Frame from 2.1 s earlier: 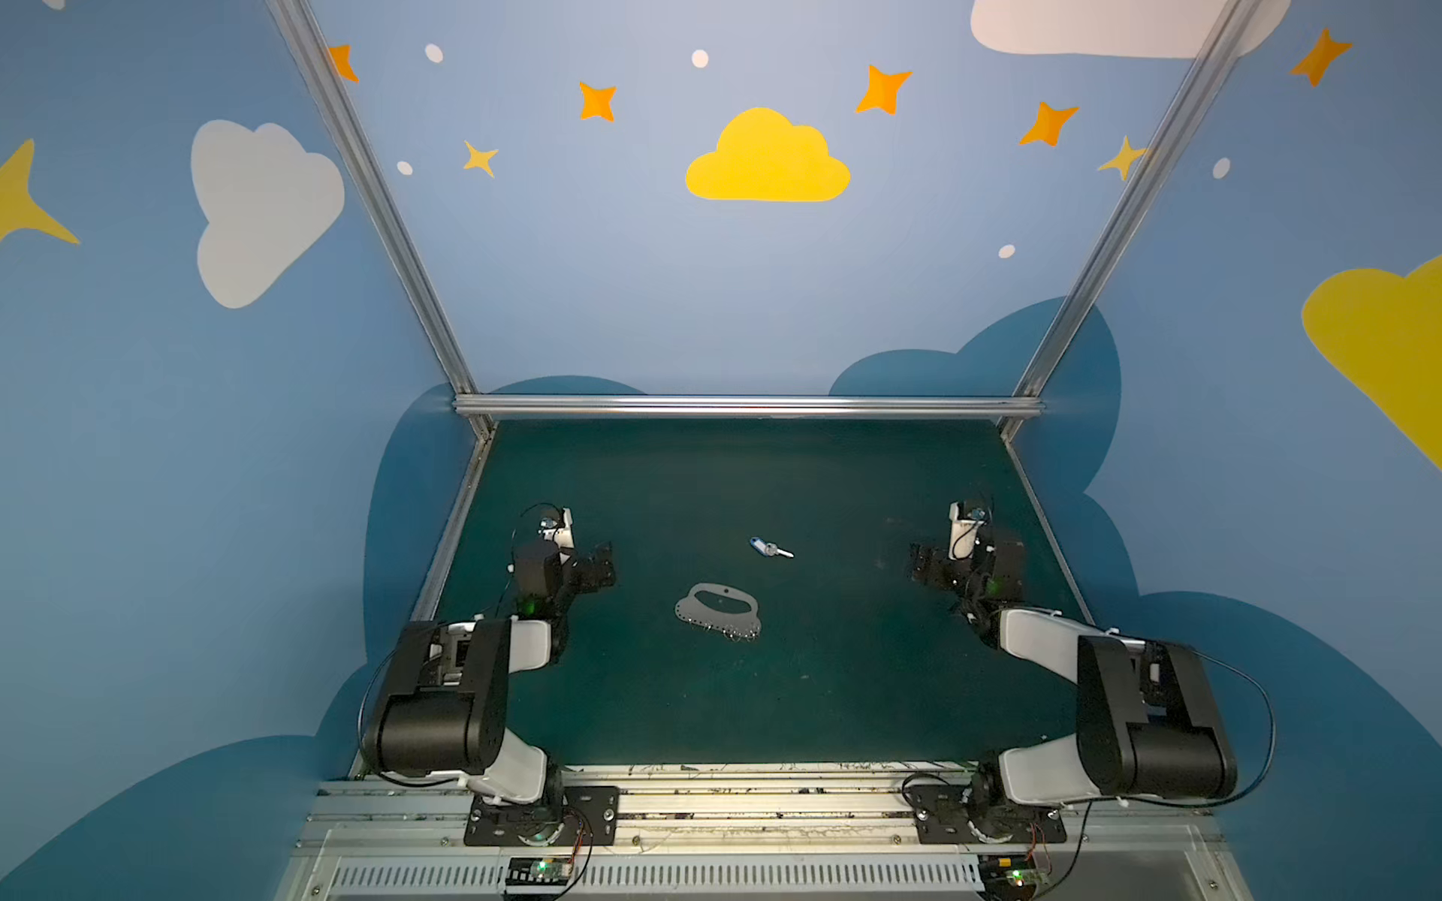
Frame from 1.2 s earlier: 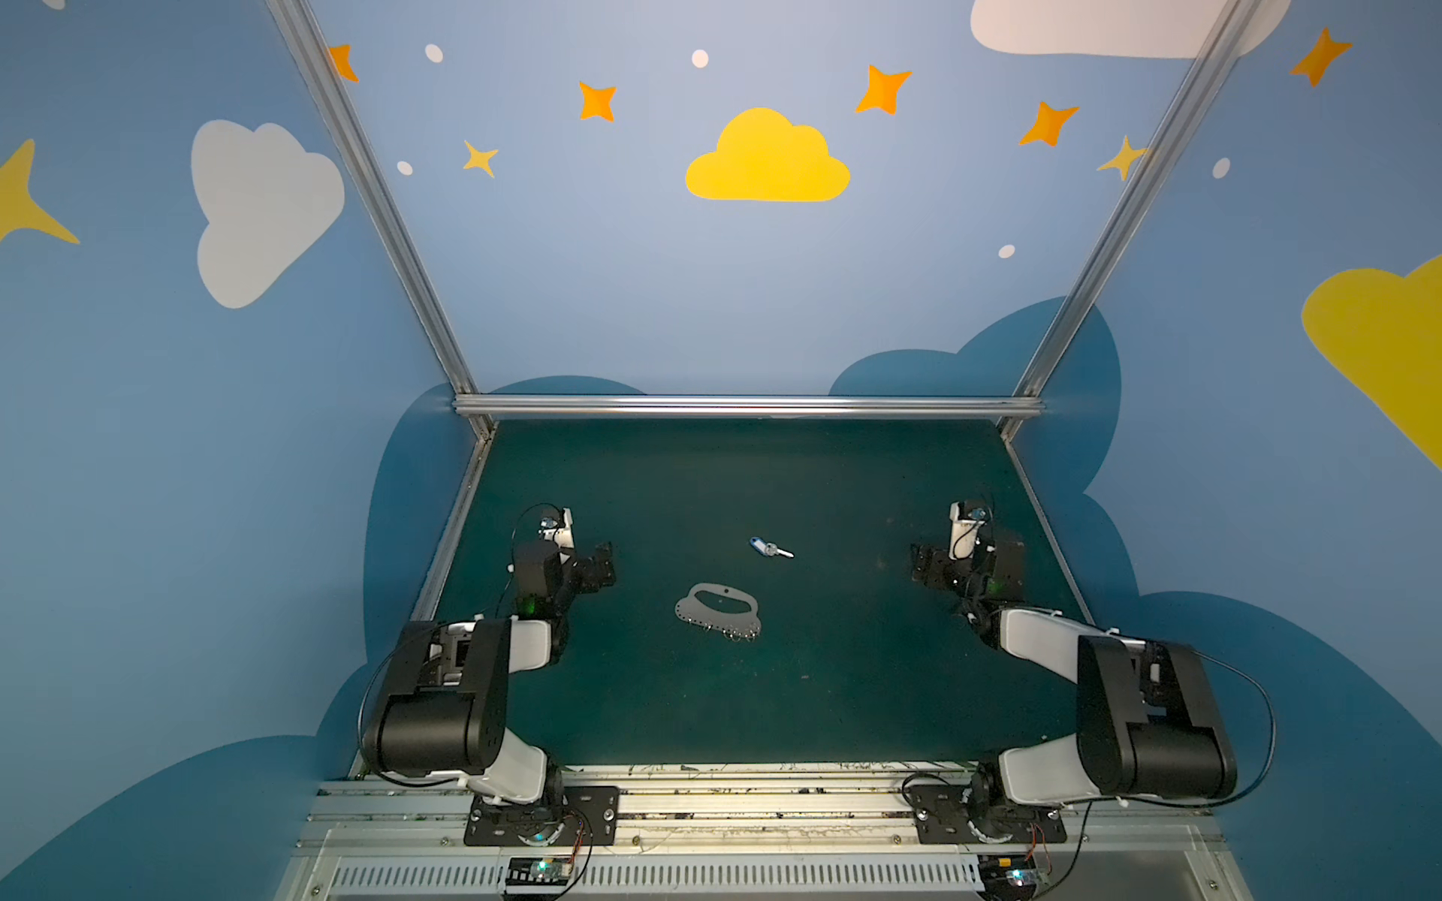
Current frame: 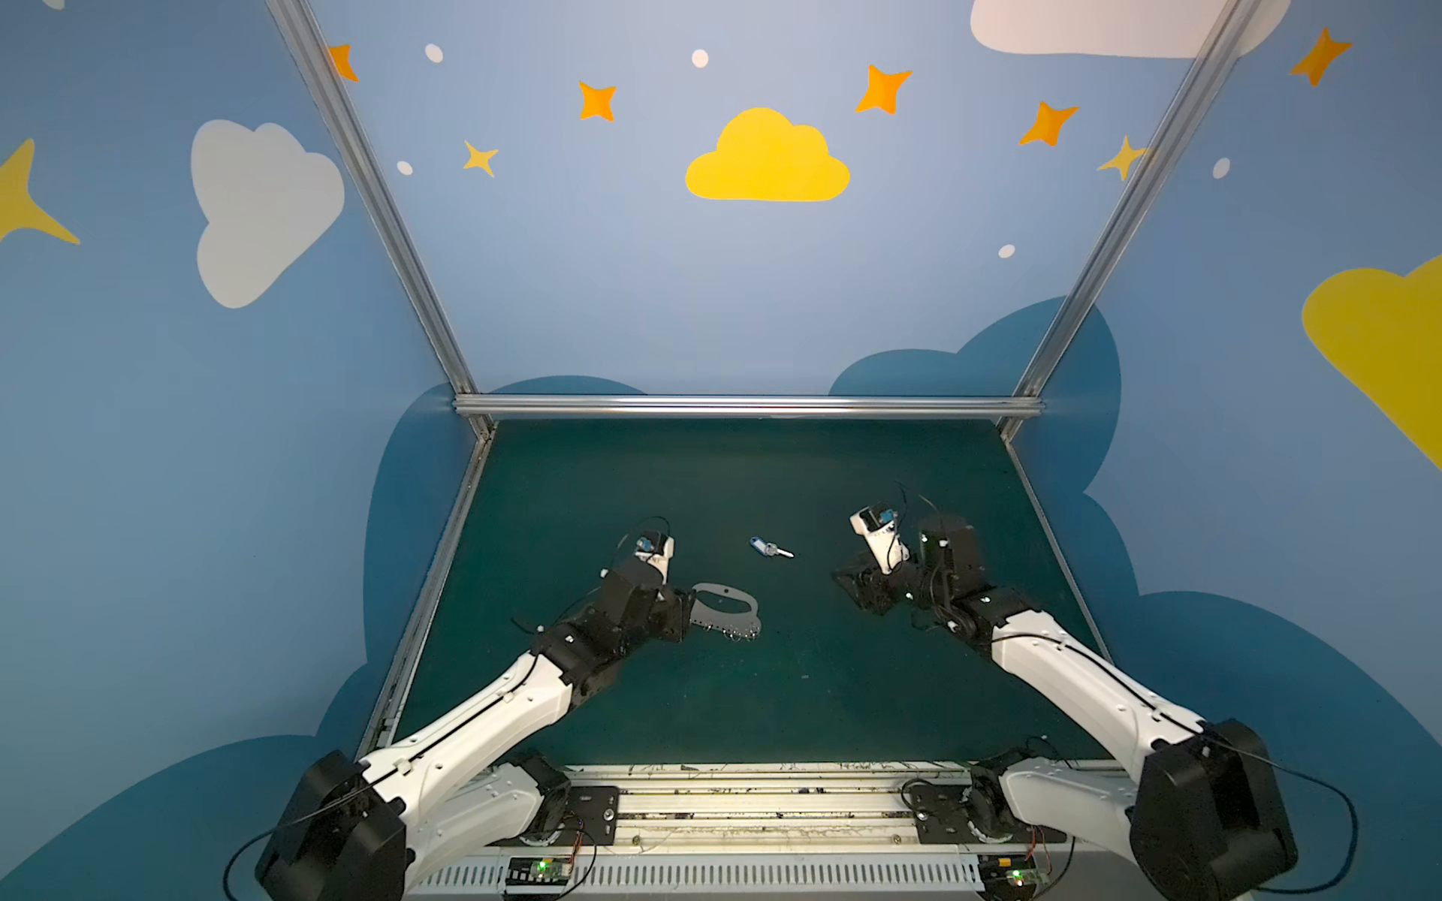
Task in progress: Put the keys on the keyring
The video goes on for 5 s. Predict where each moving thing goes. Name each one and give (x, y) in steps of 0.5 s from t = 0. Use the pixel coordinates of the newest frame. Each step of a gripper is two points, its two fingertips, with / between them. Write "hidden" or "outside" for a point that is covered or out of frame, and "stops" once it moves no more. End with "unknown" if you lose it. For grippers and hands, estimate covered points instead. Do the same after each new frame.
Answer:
grey metal keyring plate with small rings: (719, 610) (719, 610) (719, 610) (719, 610) (719, 610) (719, 610) (719, 610) (718, 613) (721, 610) (737, 603) (754, 602)
left gripper: (692, 597)/(685, 626) (712, 626)/(701, 655) (735, 631)/(721, 658) (730, 631)/(717, 655) (723, 628)/(707, 653) (719, 624)/(706, 649) (719, 619)/(705, 640) (714, 625)/(708, 635) (715, 618)/(713, 625) (730, 591)/(729, 598) (757, 579)/(757, 586)
right gripper: (834, 577)/(852, 604) (798, 597)/(818, 622) (789, 617)/(809, 640) (791, 617)/(811, 640) (791, 617)/(811, 640) (791, 617)/(811, 640) (793, 617)/(813, 640) (794, 618)/(814, 640) (797, 615)/(817, 638) (803, 597)/(818, 622) (806, 573)/(812, 596)

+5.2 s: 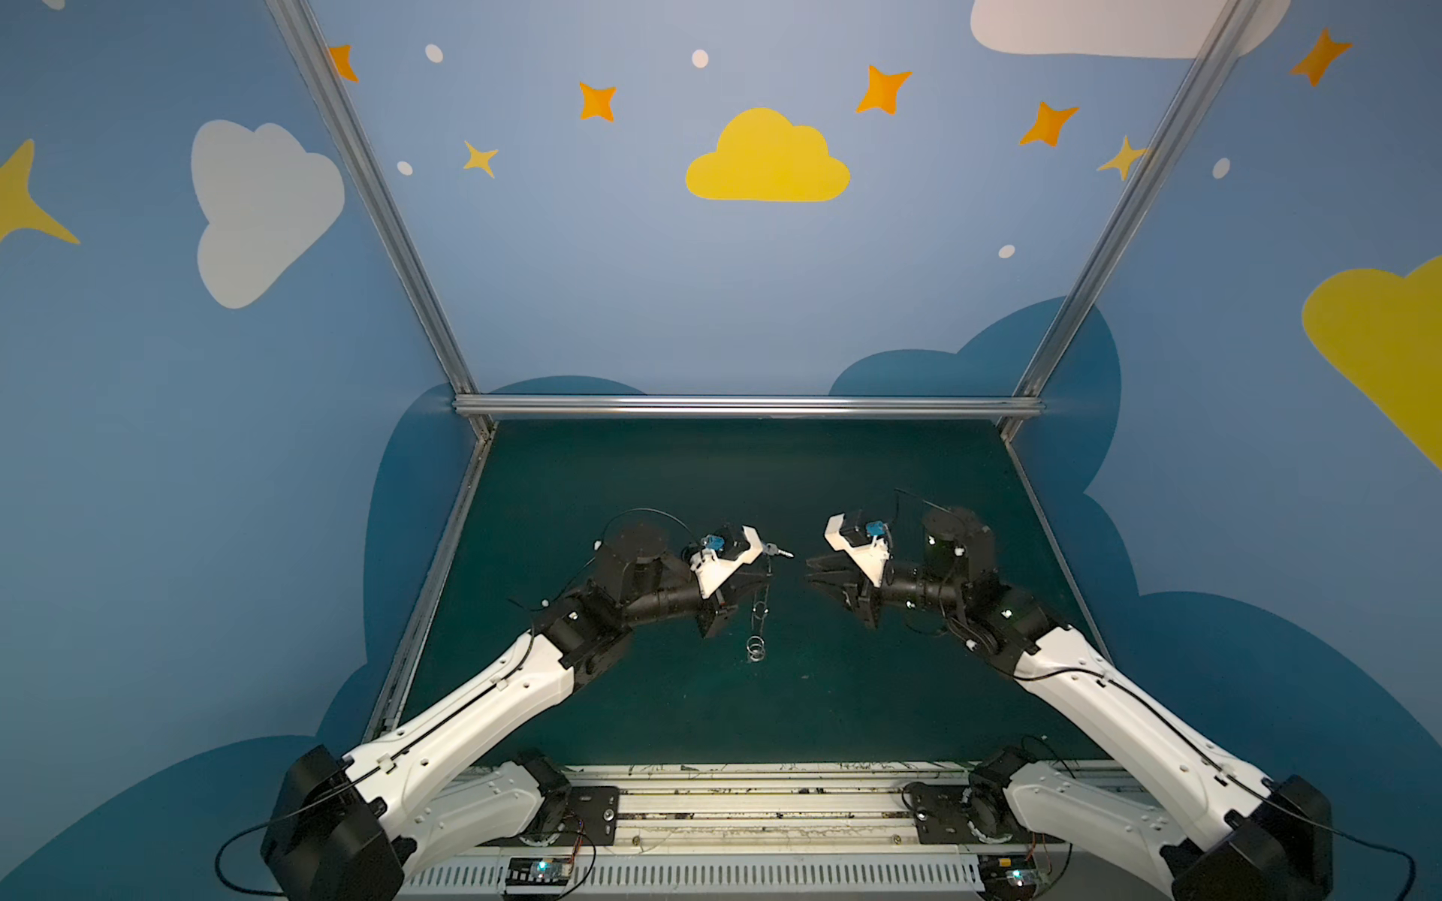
grey metal keyring plate with small rings: (762, 601) (773, 599) (781, 601) (776, 601) (782, 603) (792, 602) (796, 601) (798, 602) (800, 606) (802, 608) (787, 603)
left gripper: (768, 574)/(768, 581) (786, 579)/(786, 586) (790, 579)/(790, 586) (795, 579)/(795, 586) (799, 577)/(799, 587) (782, 579)/(784, 592) (772, 583)/(776, 596) (783, 586)/(785, 600) (798, 586)/(798, 602) (804, 596)/(804, 613) (802, 601)/(802, 612)

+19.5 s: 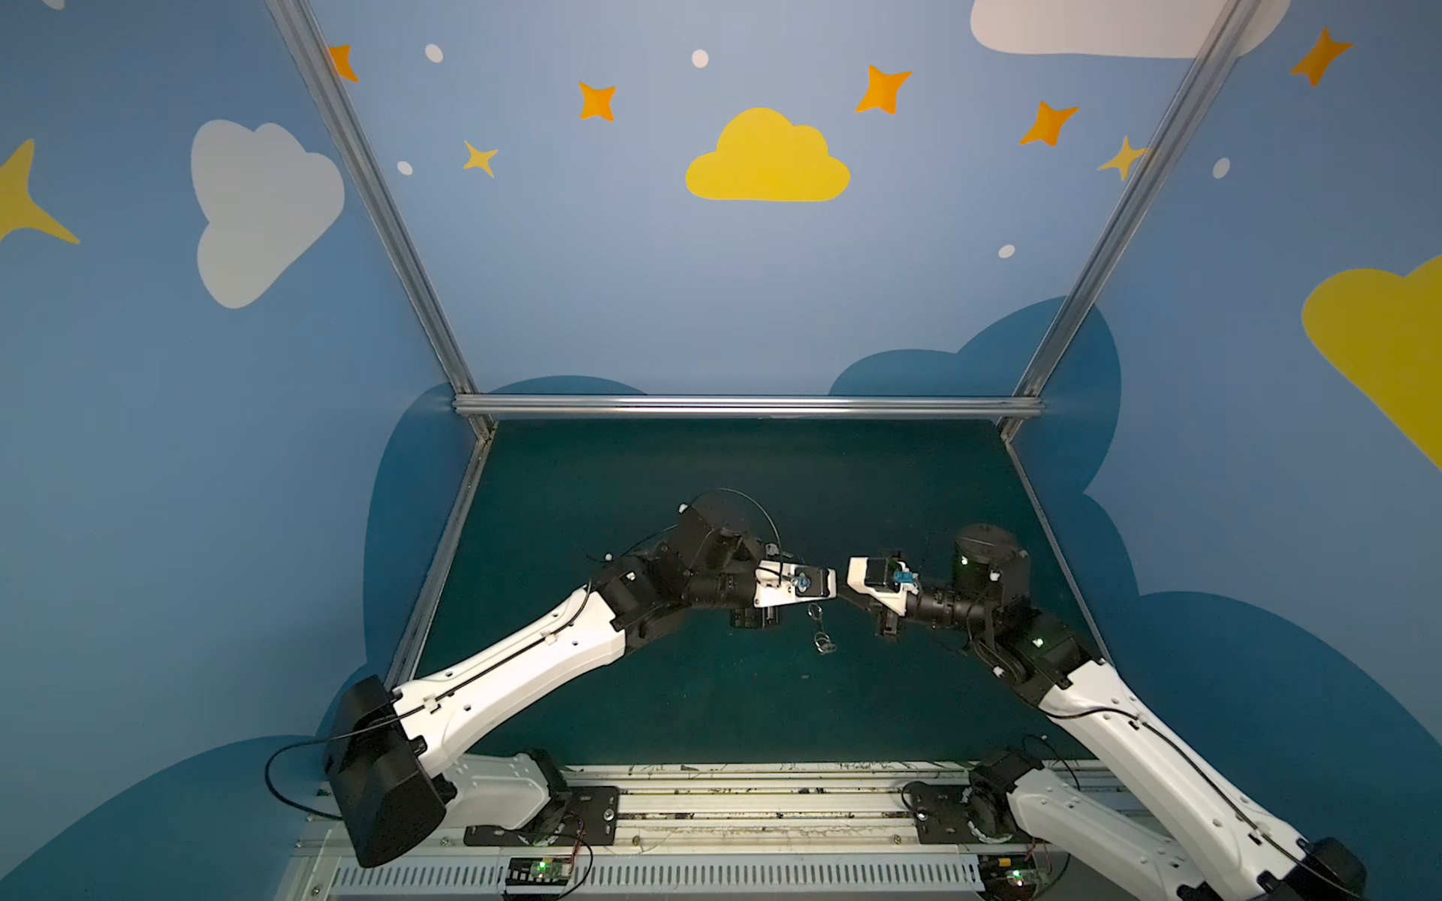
grey metal keyring plate with small rings: (813, 601) (813, 608) (815, 610) (807, 610) (811, 607) (819, 611) (840, 598) stops
left gripper: (813, 595)/(813, 604) (816, 601)/(816, 610) (816, 603)/(816, 614) (802, 592)/(802, 607) (771, 563)/(776, 581) (761, 531)/(761, 556) (774, 527)/(770, 552) (798, 541)/(784, 559) stops
right gripper: (811, 581)/(811, 588) (816, 586)/(816, 592) (814, 589)/(814, 596) (813, 595)/(813, 601) (815, 595)/(815, 602) (819, 591)/(819, 598) (840, 579)/(838, 586) (856, 572)/(854, 579) stops

